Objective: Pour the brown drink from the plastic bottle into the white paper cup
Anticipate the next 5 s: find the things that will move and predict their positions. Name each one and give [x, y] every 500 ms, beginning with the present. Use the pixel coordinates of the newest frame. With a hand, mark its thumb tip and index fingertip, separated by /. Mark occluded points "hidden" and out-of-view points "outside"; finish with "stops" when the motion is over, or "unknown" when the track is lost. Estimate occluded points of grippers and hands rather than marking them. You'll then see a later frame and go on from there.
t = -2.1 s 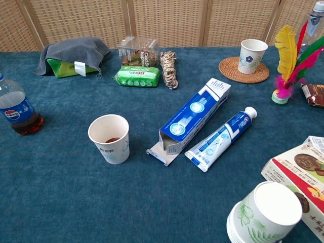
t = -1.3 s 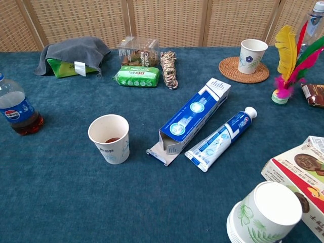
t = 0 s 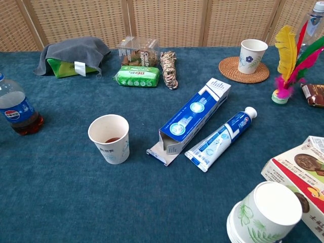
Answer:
plastic cola bottle with blue label: [16, 106] [16, 106] [17, 106] [18, 105] [18, 104] [14, 95] [15, 81] [39, 85] [52, 83] [59, 87] [70, 87]
left robot hand: outside [5, 113]/[9, 72] [18, 112]/[21, 70] [28, 112]/[30, 72] [30, 105]/[35, 76] [27, 97]/[35, 80] [28, 92]/[43, 75] [50, 102]/[68, 84] [64, 100]/[83, 85] [70, 104]/[90, 91] [78, 104]/[100, 92]

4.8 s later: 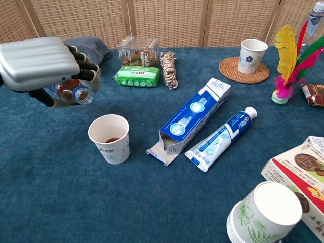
plastic cola bottle with blue label: [65, 87] [76, 88] [75, 93] [75, 94] [74, 95] [74, 95] [71, 91] [48, 78] [27, 72] [22, 81] [29, 90]
left robot hand: [75, 103]/[96, 91] [82, 104]/[105, 94] [78, 107]/[103, 98] [77, 106]/[103, 99] [75, 107]/[101, 100] [75, 108]/[101, 100] [76, 106]/[98, 94] [60, 92]/[74, 75] [41, 77]/[49, 62] [32, 77]/[35, 63] [40, 85]/[39, 71]

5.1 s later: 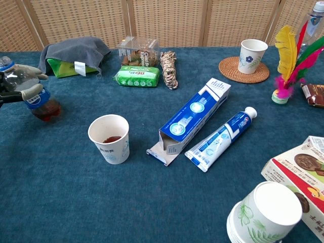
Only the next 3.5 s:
plastic cola bottle with blue label: [31, 91] [36, 97] [37, 96] [37, 99] [37, 100] stops
left robot hand: [43, 87]/[42, 72] [47, 93]/[44, 71] [45, 95]/[30, 63] [29, 98]/[17, 62] [24, 100]/[14, 60] [23, 111]/[11, 66] [10, 117]/[2, 65] outside

